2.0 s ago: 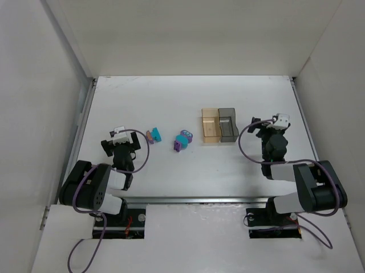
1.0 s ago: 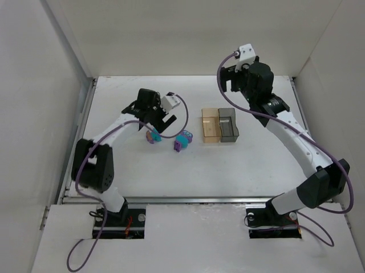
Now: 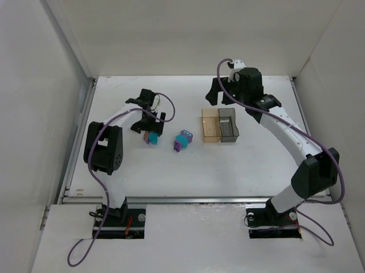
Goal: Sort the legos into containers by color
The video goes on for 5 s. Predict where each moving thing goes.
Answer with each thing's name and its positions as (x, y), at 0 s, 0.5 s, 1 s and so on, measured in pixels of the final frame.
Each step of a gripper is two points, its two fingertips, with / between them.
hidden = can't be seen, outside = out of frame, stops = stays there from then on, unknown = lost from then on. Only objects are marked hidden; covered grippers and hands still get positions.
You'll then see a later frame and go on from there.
purple lego with orange print: (147, 138) (147, 139) (147, 139) (150, 135) hidden (182, 100) (182, 100) (184, 104) (192, 123) stops
long teal lego brick: (155, 138) (155, 139) (155, 139) (163, 124) (177, 105) (184, 105) (185, 105) (187, 110) (201, 126) stops
small teal lego brick: (151, 138) (151, 139) (151, 139) (153, 136) hidden (183, 103) (184, 103) (185, 108) (198, 125) stops
robot's left gripper: (141, 133)/(159, 135) (144, 139)/(158, 140) (145, 139)/(157, 140) (156, 114)/(166, 121) (173, 98)/(180, 113) (177, 100)/(184, 115) (177, 100)/(185, 115) (176, 103)/(186, 126) (186, 109)/(187, 133) (190, 117)/(191, 131) (193, 122)/(193, 130)
robot's right gripper: (206, 96)/(224, 93) (206, 99)/(223, 96) (206, 99)/(223, 96) (213, 94)/(231, 88) (206, 91)/(220, 80) (183, 107)/(193, 99) (180, 110)/(184, 107) (183, 115)/(186, 110) (195, 132)/(196, 124) stops

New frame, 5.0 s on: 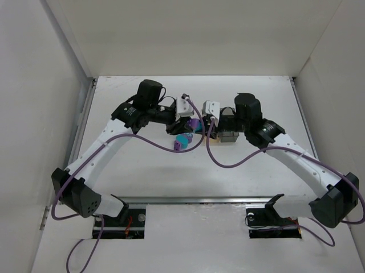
purple lego with orange print: (194, 123) (191, 118) (195, 106) (211, 125) (213, 130) (213, 131) hidden hidden hidden hidden hidden
long teal lego brick: (201, 127) (208, 120) (227, 107) hidden (233, 117) (220, 129) (215, 133) (215, 132) (215, 130) stops
small teal lego brick: (198, 126) (203, 121) (226, 106) hidden (228, 117) (215, 130) (209, 134) (209, 133) (210, 130) stops
robot's left gripper: (193, 122)/(193, 130) (189, 118)/(190, 126) (192, 111)/(197, 114) (207, 122)/(217, 125) (205, 122)/(211, 128) (210, 108)/(209, 129) (212, 120)/(209, 136) (213, 126)/(210, 139) (211, 125)/(209, 138) (209, 129)/(208, 136) (209, 128)/(208, 135)
robot's right gripper: (195, 131)/(195, 123) (200, 130)/(201, 122) (225, 110)/(232, 107) (240, 109)/(248, 108) (232, 115)/(238, 109) (213, 135)/(214, 127) (210, 139)/(210, 131) (209, 136)/(210, 127) (209, 136)/(210, 127) (209, 135)/(209, 127) (207, 140)/(209, 123)

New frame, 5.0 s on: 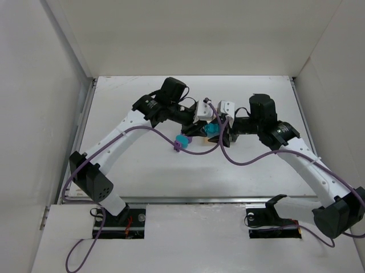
long teal lego brick: (214, 129) (217, 128) (220, 127) hidden (227, 127) stops
small teal lego brick: (209, 129) (203, 120) (197, 112) (195, 114) (195, 113) (199, 107) (202, 109) hidden hidden (228, 116) (230, 131)
robot's left gripper: (208, 128)/(207, 135) (206, 126)/(205, 132) (196, 111)/(197, 118) (193, 114)/(194, 121) (193, 115)/(194, 121) (195, 104)/(197, 111) (197, 107)/(199, 114) (198, 109)/(201, 116) (195, 102)/(204, 123) (182, 109)/(196, 126) (175, 129)/(189, 143)
robot's right gripper: (207, 139)/(209, 123) (207, 133)/(208, 126) (219, 130)/(223, 124) (224, 125)/(233, 122) (222, 111)/(239, 102) (205, 114)/(217, 106) (199, 113)/(206, 108) (198, 110)/(204, 106) (200, 108)/(202, 107) (229, 118)/(234, 118) (226, 118)/(238, 118)

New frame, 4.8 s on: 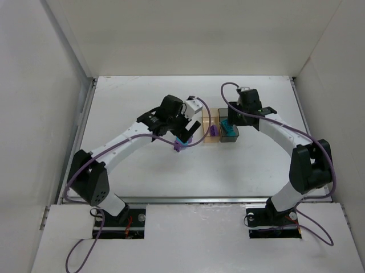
rounded teal lego: (182, 141) hidden hidden (184, 140) (185, 132) (192, 126) (195, 119) (195, 116) (196, 118) (204, 115) (223, 102)
purple lego with blue flower print: (186, 136) (186, 136) (186, 136) (188, 136) (190, 127) (196, 118) (199, 113) (199, 111) (200, 114) (211, 111) (232, 100)
robot's left gripper: (177, 121)/(191, 136) (172, 134)/(185, 147) (173, 142)/(179, 147) (177, 143)/(180, 146) (176, 136)/(180, 140) (181, 123)/(185, 129) (184, 118)/(187, 125) (184, 119)/(187, 125) (184, 121)/(188, 128) (179, 126)/(183, 132) (186, 130)/(189, 136)
robot's right gripper: (228, 122)/(239, 122) (226, 116)/(238, 115) (225, 117)/(237, 116) (224, 118)/(236, 118) (219, 119)/(231, 116) (211, 118)/(220, 107) (202, 117)/(208, 109) (200, 116)/(202, 113) (204, 118)/(205, 116) (215, 111)/(217, 110) (225, 106)/(229, 106)

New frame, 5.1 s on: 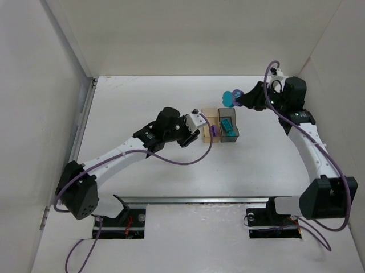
rounded teal lego: (228, 99) (235, 101) (235, 104) (225, 108) (212, 113) (211, 118) hidden hidden hidden hidden (196, 118)
purple lego with blue flower print: (237, 97) (244, 100) (243, 102) (233, 107) (218, 111) (218, 112) hidden (234, 101) (216, 121) (208, 132) (208, 132)
robot's left gripper: (193, 132)/(197, 137) (211, 121)/(214, 126) (207, 119)/(216, 134) (201, 110)/(209, 132) (205, 105)/(214, 128) (205, 108)/(214, 127) (206, 111)/(212, 125) (186, 130)/(192, 142) (182, 127)/(189, 139) (182, 125)/(189, 137) (197, 114)/(202, 128)
robot's right gripper: (236, 99)/(241, 99) (242, 101)/(247, 102) (242, 103)/(247, 104) (235, 107)/(239, 106) (218, 115)/(221, 114) (215, 116)/(218, 115) (216, 115)/(220, 114) (233, 102)/(238, 102) (209, 121)/(222, 123) (217, 104)/(233, 102) (206, 112)/(218, 104)

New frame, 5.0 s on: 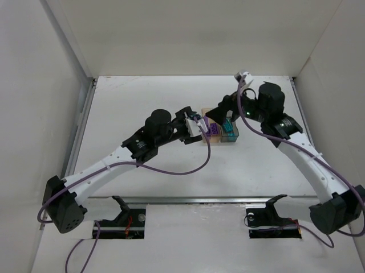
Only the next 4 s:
rounded teal lego: (196, 118) (198, 116) (201, 115) (214, 113) (230, 122) (227, 120) stops
robot's left gripper: (197, 114)/(202, 128) (199, 113)/(204, 128) (198, 112)/(203, 127) (194, 109)/(204, 132) (190, 113)/(201, 135) (186, 110)/(198, 130) (135, 103)/(156, 110) (117, 123)/(137, 123) (118, 120)/(139, 120)
robot's right gripper: (206, 113)/(218, 104) (196, 120)/(204, 112) (192, 119)/(195, 117) (214, 105)/(220, 104) (223, 123)/(239, 121) (233, 109)/(253, 109) (305, 102)/(328, 113) (333, 109)/(350, 130) (329, 109)/(343, 131)

